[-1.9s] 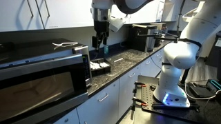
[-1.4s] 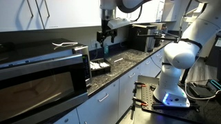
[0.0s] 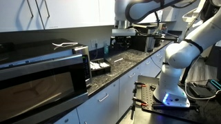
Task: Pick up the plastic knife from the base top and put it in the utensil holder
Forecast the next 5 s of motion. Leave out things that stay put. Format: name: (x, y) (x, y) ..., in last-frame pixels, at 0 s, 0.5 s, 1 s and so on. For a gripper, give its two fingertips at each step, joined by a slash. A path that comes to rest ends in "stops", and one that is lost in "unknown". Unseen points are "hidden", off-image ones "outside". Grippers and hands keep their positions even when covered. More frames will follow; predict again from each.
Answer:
gripper: (125, 50)/(114, 50) (129, 46)/(119, 45) (130, 46)/(122, 44) (130, 46)/(122, 44) (127, 49)/(120, 47) (127, 52)/(120, 50) (127, 53)/(122, 51) (126, 53)/(121, 51) (125, 54)/(120, 52) (124, 57)/(119, 54) (123, 58)/(118, 55)

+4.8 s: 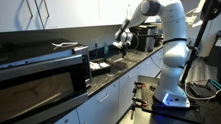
white plastic knife: (118, 60) (118, 60) (118, 60) (118, 60) (118, 60) (118, 59) (119, 57) (119, 54) (118, 53) (117, 53) (116, 52)
gripper: (123, 58)/(119, 55) (122, 58)/(118, 56) (121, 60)/(116, 57) (120, 61)/(116, 59) (118, 61)/(116, 60) (117, 60)/(117, 60) (118, 58)/(117, 58) (118, 56)/(117, 56) (117, 53)/(116, 53) stops

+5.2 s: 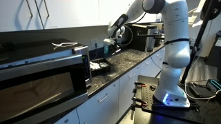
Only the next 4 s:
white plastic knife: (116, 52) (109, 54) (104, 57) (105, 58) (105, 60) (104, 62) (103, 64) stops
gripper: (115, 53)/(114, 53) (108, 55)/(107, 55) (105, 58)/(104, 59) (106, 60)/(105, 60) (107, 61)/(106, 61) (106, 63)/(105, 64) (106, 64)/(105, 65) (106, 64)/(103, 65) (106, 59)/(100, 62)

